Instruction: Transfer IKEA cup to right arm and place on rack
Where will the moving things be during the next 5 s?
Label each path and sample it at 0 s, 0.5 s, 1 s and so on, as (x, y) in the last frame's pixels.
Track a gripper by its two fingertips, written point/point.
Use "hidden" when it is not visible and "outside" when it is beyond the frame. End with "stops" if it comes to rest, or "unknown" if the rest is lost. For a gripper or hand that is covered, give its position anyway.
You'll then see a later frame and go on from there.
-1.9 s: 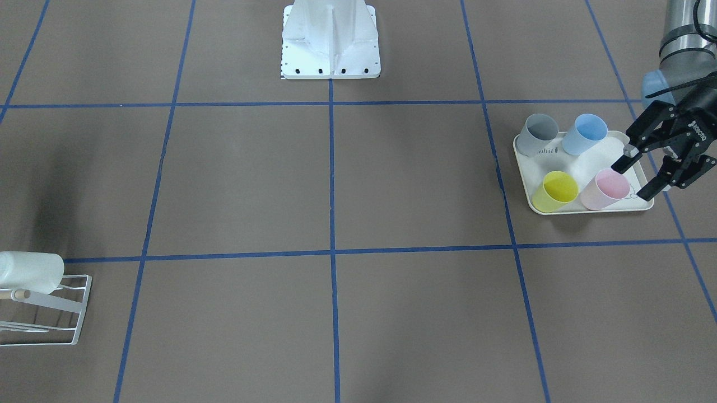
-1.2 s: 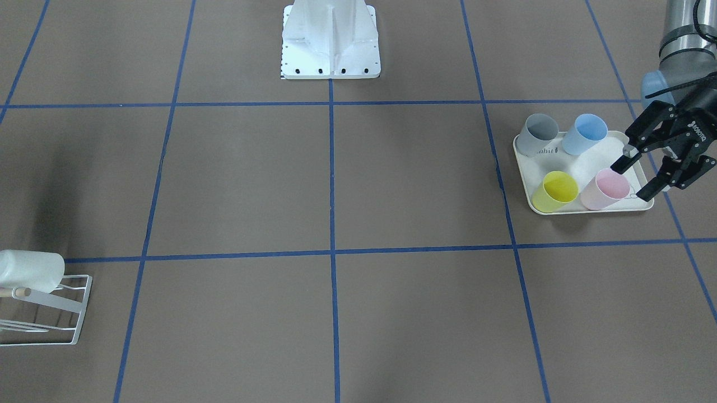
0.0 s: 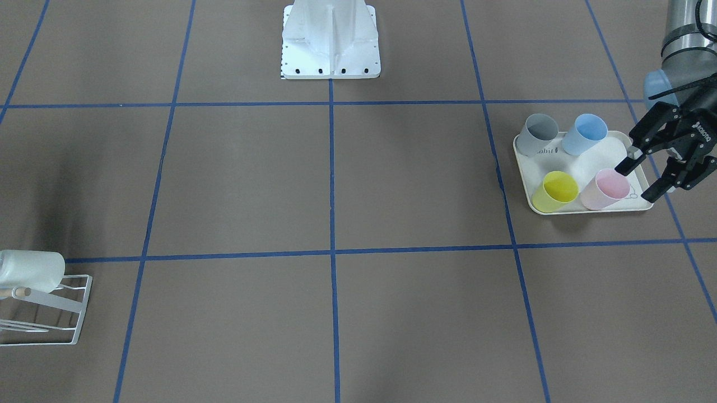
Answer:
light blue cup: (584, 134) (584, 134) (584, 134) (584, 134) (584, 134) (584, 134) (587, 134) (593, 132) (577, 134) (553, 135) (460, 101)
robot's left gripper: (646, 200)/(621, 175) (703, 215)/(665, 195) (700, 202)/(664, 189) (667, 173)/(635, 164) (657, 152)/(619, 143) (620, 140)/(586, 129) (605, 138)/(581, 132) (609, 136)/(608, 136) (644, 132)/(643, 132) (569, 137)/(568, 136) (424, 103)/(423, 102)
robot's right gripper: outside (17, 243)/outside (106, 202)/(61, 197) (129, 195)/(85, 191) (133, 195)/(89, 190) (133, 195)/(88, 190) (132, 196)/(87, 191) (131, 197)/(86, 193) (137, 195)/(92, 191) (171, 172)/(127, 170) (233, 135)/(199, 139)

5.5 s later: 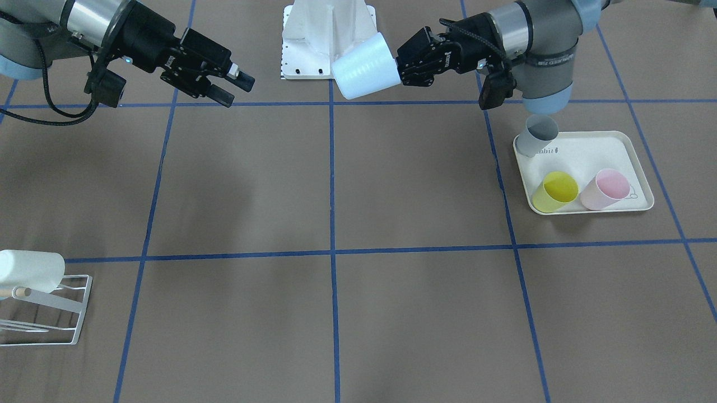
light blue cup: (366, 66) (342, 46) (317, 25) (304, 16) (297, 11) (290, 6) (285, 4) (278, 6) (213, 75) (148, 144) (93, 203)
robot's left gripper: (372, 77)/(372, 76) (339, 48)/(340, 47) (317, 30)/(317, 29) (307, 20)/(307, 19) (299, 16)/(300, 15) (296, 13)/(296, 12) (290, 11)/(290, 10) (288, 12)/(288, 5) (314, 41)/(317, 12) (352, 83)/(357, 52) (364, 103)/(366, 71)
robot's right gripper: (252, 86)/(233, 102) (257, 39)/(255, 63) (265, 6)/(272, 35) (265, 3)/(274, 31) outside/(277, 26) outside/(276, 22) outside/(278, 20) outside/(281, 18) (263, 9)/(272, 28) (194, 117)/(195, 132) (66, 211)/(52, 217)

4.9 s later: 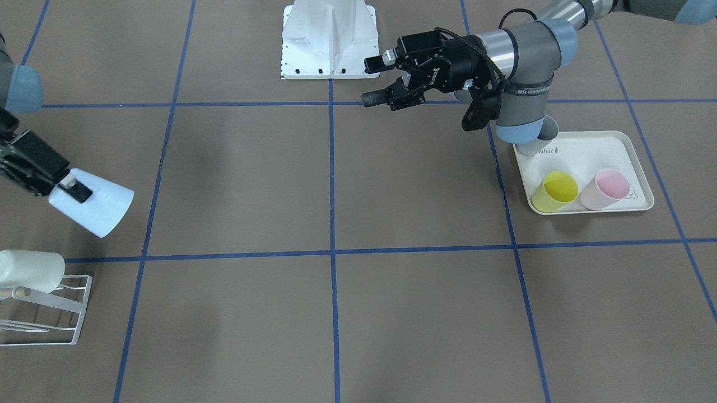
robot's left gripper: (363, 101)/(366, 68) (366, 118)/(364, 86) (367, 122)/(364, 90) (371, 125)/(368, 94) (376, 126)/(374, 96) stops
robot's right gripper: (88, 199)/(76, 207) outside outside outside outside outside outside outside outside outside outside

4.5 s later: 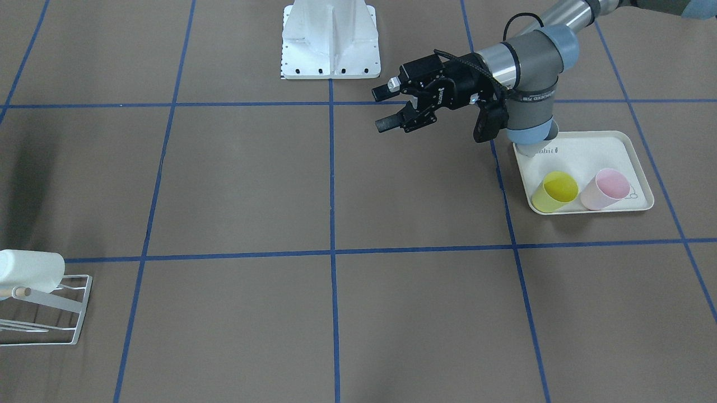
robot's left gripper: (377, 127)/(374, 97) (376, 126)/(373, 96) (376, 124)/(374, 94) (377, 124)/(374, 94) (405, 151)/(398, 118) (504, 205)/(482, 177) (626, 245)/(586, 225) (653, 250)/(609, 238) (656, 233)/(614, 221) (647, 203)/(610, 191) (658, 201)/(621, 191)
robot's right gripper: outside outside outside outside outside outside (21, 219)/outside (44, 214)/outside (48, 211)/(3, 210) (48, 205)/(3, 205) (46, 204)/(2, 203)

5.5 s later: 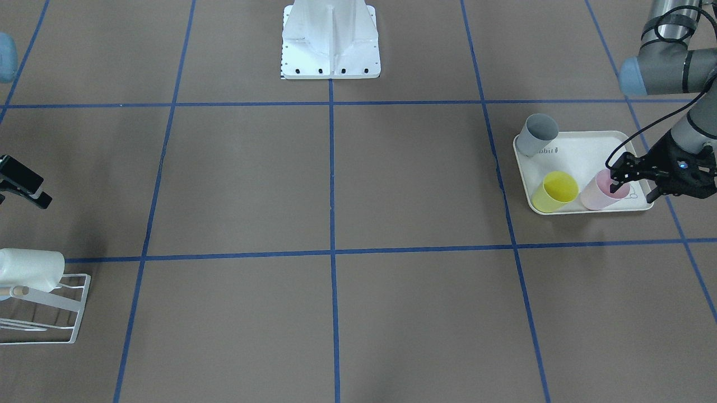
pink cup: (605, 189) (613, 187) (622, 185) (655, 176) (602, 161) (524, 141) (401, 112) (351, 83) (345, 55) (339, 28) (324, 17)
robot's left gripper: (646, 200)/(612, 190) (630, 198)/(615, 194) (643, 189)/(642, 189) (683, 178)/(681, 178) (639, 163)/(638, 162) (510, 143)/(509, 142) (409, 118)/(408, 118) (356, 96)/(355, 95) (354, 81)/(354, 80) (356, 46)/(356, 45) (340, 27)/(340, 25)
robot's right gripper: (46, 204)/(1, 203) (46, 204)/(1, 203) (46, 204)/(1, 203) (59, 201)/(15, 200) (115, 191)/(72, 190) (148, 184)/(107, 181) (202, 151)/(165, 150) (233, 106)/(204, 116) (254, 55)/(237, 78) (272, 10)/(267, 45) outside/(287, 23)

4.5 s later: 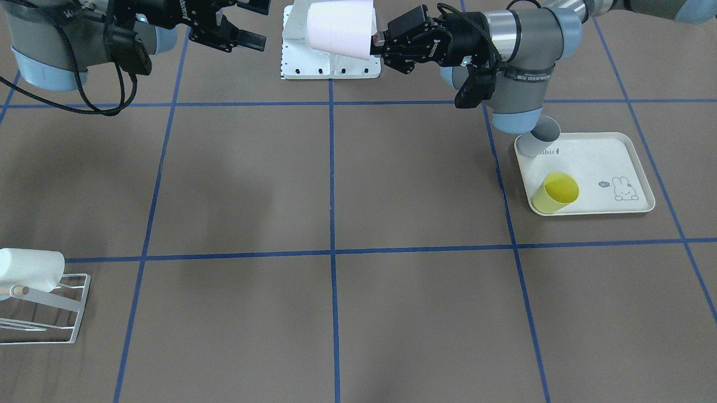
pink cup: (339, 28) (324, 17) (309, 6) (306, 7) (299, 21) (279, 74) (247, 131) (165, 207) (73, 278) (6, 326) hidden
robot's left gripper: (356, 47)/(356, 46) (340, 27)/(340, 26) (325, 18)/(325, 17) (321, 20)/(321, 19) (321, 30)/(324, 12) (345, 71)/(352, 35) (395, 130)/(397, 93) (442, 177)/(433, 144) (528, 206)/(508, 173) (573, 213)/(546, 183) (578, 211)/(551, 182)
robot's right gripper: (272, 11)/(266, 45) outside/(286, 23) outside/(293, 17) outside/(299, 14) outside/(300, 13) (284, 13)/(286, 39) (253, 116)/(243, 136) (152, 208)/(127, 217) (17, 291)/outside outside outside

